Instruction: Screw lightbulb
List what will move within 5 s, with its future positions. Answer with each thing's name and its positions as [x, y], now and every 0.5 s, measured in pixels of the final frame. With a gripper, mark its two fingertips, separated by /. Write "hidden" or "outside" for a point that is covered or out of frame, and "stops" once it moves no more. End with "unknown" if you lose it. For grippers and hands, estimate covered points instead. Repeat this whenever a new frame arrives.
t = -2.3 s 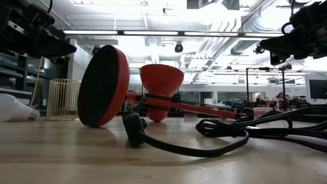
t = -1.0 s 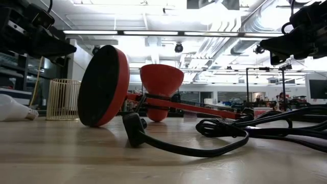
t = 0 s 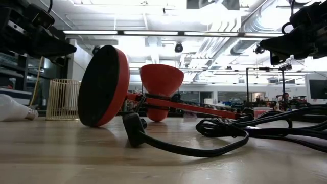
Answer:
left gripper: [76, 49]/[75, 51] [76, 49]/[75, 51] [76, 49]/[75, 51] [76, 49]/[75, 51] [89, 17]/[87, 20] [134, 7]/[132, 9] [145, 0]/[143, 0] [100, 2]/[104, 4] [36, 20]/[46, 29] [16, 61]/[30, 67] [11, 93]/[10, 91]
right gripper: [260, 43]/[261, 45] [260, 43]/[261, 45] [260, 43]/[261, 45] [260, 43]/[261, 45] [260, 43]/[261, 45] [261, 35]/[262, 36] [262, 0]/[263, 0] [241, 0]/[242, 0] [203, 2]/[204, 4] [207, 11]/[208, 13] [209, 17]/[209, 20]

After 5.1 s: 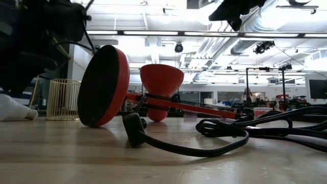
white light bulb: [11, 109] [10, 108] [3, 108] [4, 108] [5, 109] [5, 109] [10, 108] [13, 108] [9, 109] [25, 107] [10, 107]
gold wire cage cup: [65, 100] [61, 99] [61, 99] [61, 99] [60, 99] [60, 99] [61, 99] [64, 99] [45, 99] [45, 103] [30, 103]
left gripper: [14, 97]/[5, 92] [8, 109]/[10, 102] [0, 111]/[4, 103] [3, 97]/[2, 90] [7, 82]/[1, 78] [17, 89]/[15, 86] [0, 101]/[4, 95] [11, 114]/[13, 105] [0, 106]/[15, 98] [2, 112]/[13, 100] [28, 67]/[21, 66]

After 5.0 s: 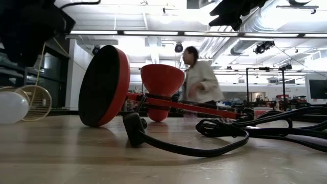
gold wire cage cup: [30, 103] [21, 103] [12, 103] [3, 102] [20, 103] [28, 103] [27, 103] [27, 102] [28, 102] [29, 101] [35, 100]
left gripper: [28, 67]/[21, 66] [18, 72]/[14, 72] [9, 77]/[7, 77] [0, 82]/[0, 82] [54, 74]/[45, 79] [30, 67]/[25, 68] outside outside outside outside [38, 53]/[25, 49]
right gripper: [209, 14]/[209, 25] [209, 13]/[209, 24] [209, 13]/[209, 24] [208, 12]/[208, 24] [207, 11]/[208, 22] [207, 10]/[207, 22] [207, 10]/[207, 22] [207, 10]/[207, 22] [206, 9]/[207, 21] [205, 8]/[206, 20] [205, 6]/[206, 19]

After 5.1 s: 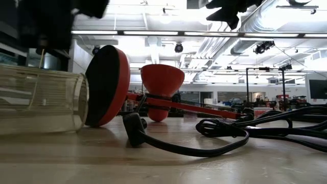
gold wire cage cup: [36, 100] [18, 97] [4, 101] [2, 101] [5, 102] [5, 101] [17, 100] [92, 101] [132, 104] [156, 105] [180, 106]
left gripper: [38, 53]/[25, 49] [34, 93]/[30, 91] [46, 65]/[44, 63] [26, 64]/[26, 64] [0, 81]/[5, 81] [2, 82]/[11, 86] [25, 85]/[29, 87] [95, 69]/[96, 68] [108, 82]/[110, 81] [82, 71]/[90, 70] [56, 59]/[70, 59]
right gripper: [205, 6]/[206, 19] [207, 10]/[207, 21] [203, 8]/[205, 20] [199, 8]/[200, 21] [195, 14]/[195, 27] [195, 12]/[194, 25] [195, 11]/[195, 24] [196, 6]/[197, 18] [197, 8]/[200, 20] [196, 18]/[199, 30] [194, 28]/[197, 40]

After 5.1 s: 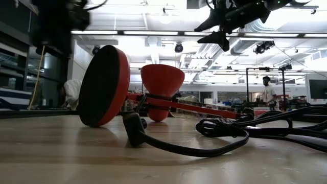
white light bulb: hidden hidden hidden hidden hidden hidden hidden [17, 68] [71, 11] [106, 10] [142, 9]
left gripper: [51, 57]/[66, 57] [8, 69]/[20, 69] outside outside outside outside [2, 95]/[1, 93] [25, 73]/[18, 70] [88, 10]/[71, 10] [118, 11]/[105, 9] [148, 12]/[139, 9]
right gripper: [194, 30]/[197, 42] [194, 30]/[197, 42] [194, 30]/[197, 42] [194, 30]/[197, 42] [194, 30]/[197, 41] [195, 29]/[197, 41] [195, 28]/[197, 40] [195, 16]/[197, 26] [196, 0]/[197, 1] [191, 0]/[191, 4] [186, 0]/[185, 8]

